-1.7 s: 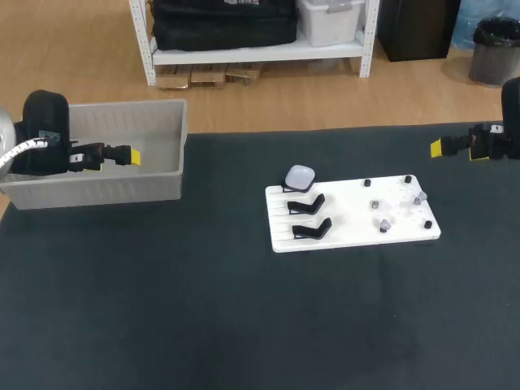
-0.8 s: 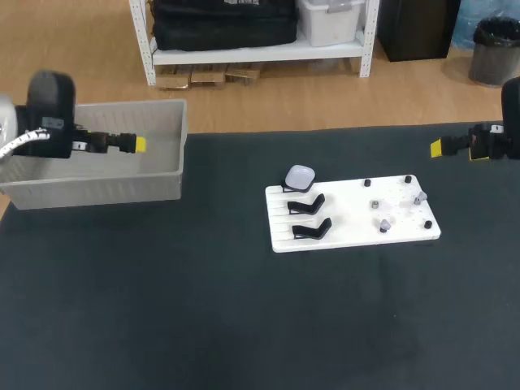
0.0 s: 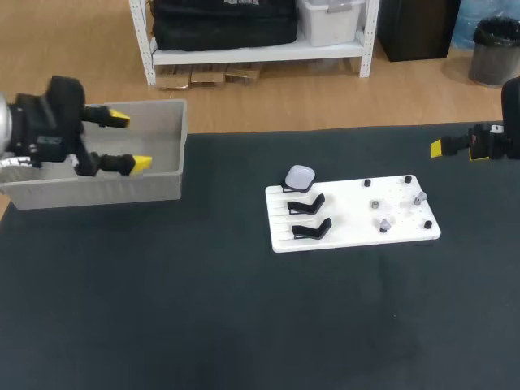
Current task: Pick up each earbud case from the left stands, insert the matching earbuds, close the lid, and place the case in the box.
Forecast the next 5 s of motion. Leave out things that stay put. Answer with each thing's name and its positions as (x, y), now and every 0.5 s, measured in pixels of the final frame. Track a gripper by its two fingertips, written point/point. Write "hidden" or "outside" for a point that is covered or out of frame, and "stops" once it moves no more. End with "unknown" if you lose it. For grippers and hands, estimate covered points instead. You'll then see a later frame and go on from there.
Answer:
lavender earbud case: (300, 177) (300, 177) (300, 177) (300, 177) (300, 177) (300, 177) (300, 177) (300, 177) (298, 170) (300, 158) (316, 145)
robot's left gripper: (131, 124)/(149, 160) (199, 132)/(212, 166) (232, 134)/(245, 166) (256, 152)/(264, 186) (274, 160)/(283, 188) (288, 166)/(294, 184) (293, 172)/(298, 189) (295, 175)/(299, 187) (296, 177)/(298, 184) (294, 159)/(296, 166) (313, 143)/(315, 152)
robot's right gripper: (436, 153)/(472, 156) (435, 153)/(472, 156) (436, 153)/(472, 156) (435, 153)/(472, 156) (435, 153)/(472, 156) (435, 153)/(472, 156) (435, 153)/(472, 156) (435, 153)/(472, 156) (435, 153)/(472, 156) (427, 159)/(464, 158) (362, 158)/(400, 154)

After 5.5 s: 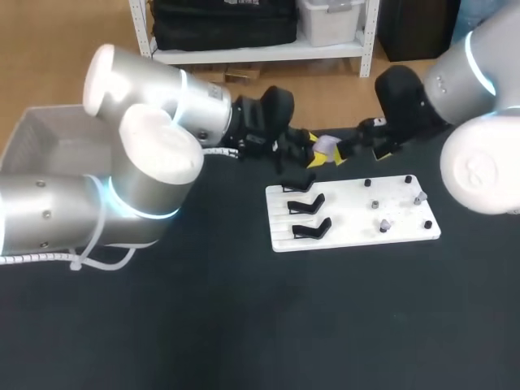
lavender earbud case: (326, 149) (327, 150) (314, 136) (312, 131) (317, 133) stops
robot's left gripper: (322, 148)/(325, 157) (323, 153)/(325, 163) (309, 139)/(312, 148) (311, 135)/(314, 144) (317, 139)/(320, 147) stops
robot's right gripper: (339, 161)/(376, 156) (343, 150)/(381, 146) (384, 160)/(423, 144) (402, 170)/(445, 149) (413, 202)/(456, 182) (410, 207)/(449, 187) (417, 189)/(460, 171) (417, 189)/(460, 172) (417, 194)/(459, 176) (413, 210)/(456, 193) (413, 205)/(441, 194)

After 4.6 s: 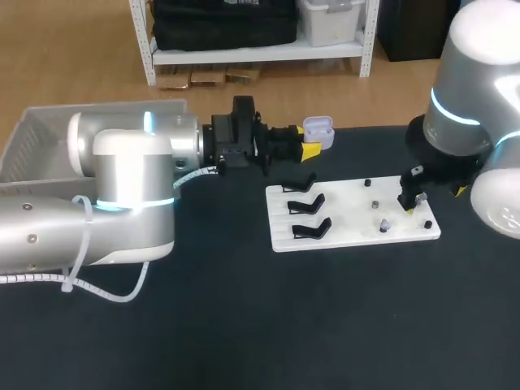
lavender earbud: (421, 197) (421, 197) hidden hidden hidden (415, 152) hidden (340, 115) (333, 120) (325, 124) (322, 125)
robot's right gripper: (412, 211)/(454, 193) (415, 204)/(437, 195) (418, 204)/(435, 198) (423, 202)/(430, 199) (426, 179)/(434, 176) (425, 167)/(434, 164) (376, 139)/(386, 140) (355, 132)/(363, 136) (332, 125)/(341, 127) (327, 125)/(335, 126) (322, 126)/(331, 127)

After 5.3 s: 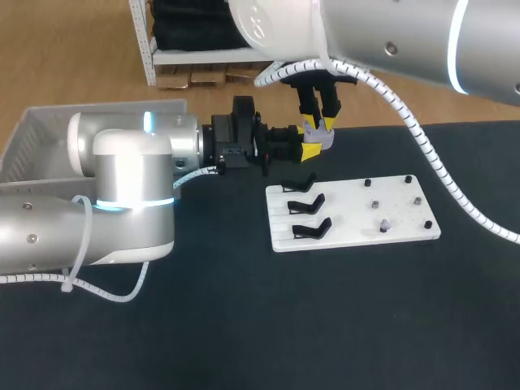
robot's right gripper: (323, 128)/(331, 129) (322, 129)/(330, 130) (324, 132)/(332, 133) (324, 133)/(332, 134) (323, 130)/(338, 133) (321, 117)/(343, 122) (346, 145)/(397, 163) (373, 156)/(426, 181) (380, 179)/(433, 204) (377, 224)/(429, 243) (369, 230)/(414, 246)

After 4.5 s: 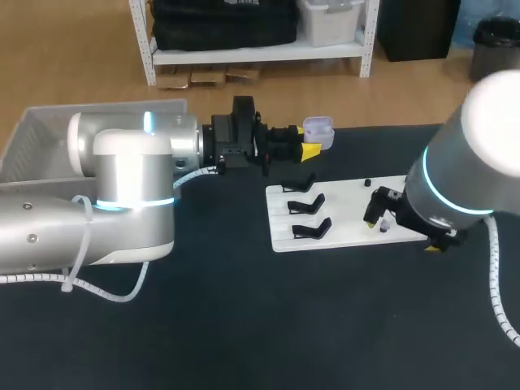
lavender earbud: (385, 224) (385, 224) (385, 224) (385, 224) (385, 224) (385, 224) (386, 223) (383, 199) (358, 154) (329, 127) (319, 127)
robot's right gripper: (377, 225)/(428, 245) (369, 230)/(412, 245) (373, 229)/(397, 236) (374, 228)/(396, 234) (377, 228)/(396, 234) (381, 230)/(393, 233) (383, 227)/(392, 230) (381, 206)/(391, 207) (352, 160)/(362, 158) (325, 131)/(334, 129) (311, 127)/(320, 124)

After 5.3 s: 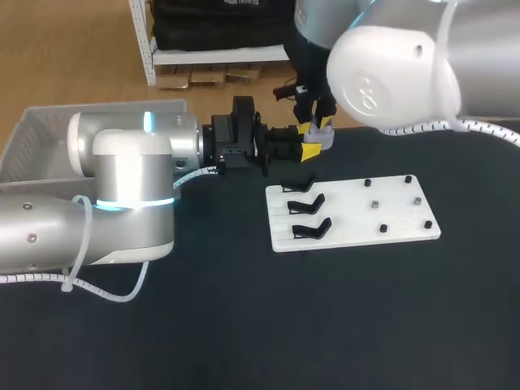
robot's right gripper: (309, 128)/(318, 126) (309, 132)/(318, 129) (309, 129)/(318, 127) (311, 132)/(319, 129) (311, 134)/(320, 131) (311, 133)/(320, 131) (307, 136)/(323, 131) (307, 135)/(323, 130) (310, 134)/(329, 128) (307, 90)/(327, 90) (311, 113)/(331, 114)

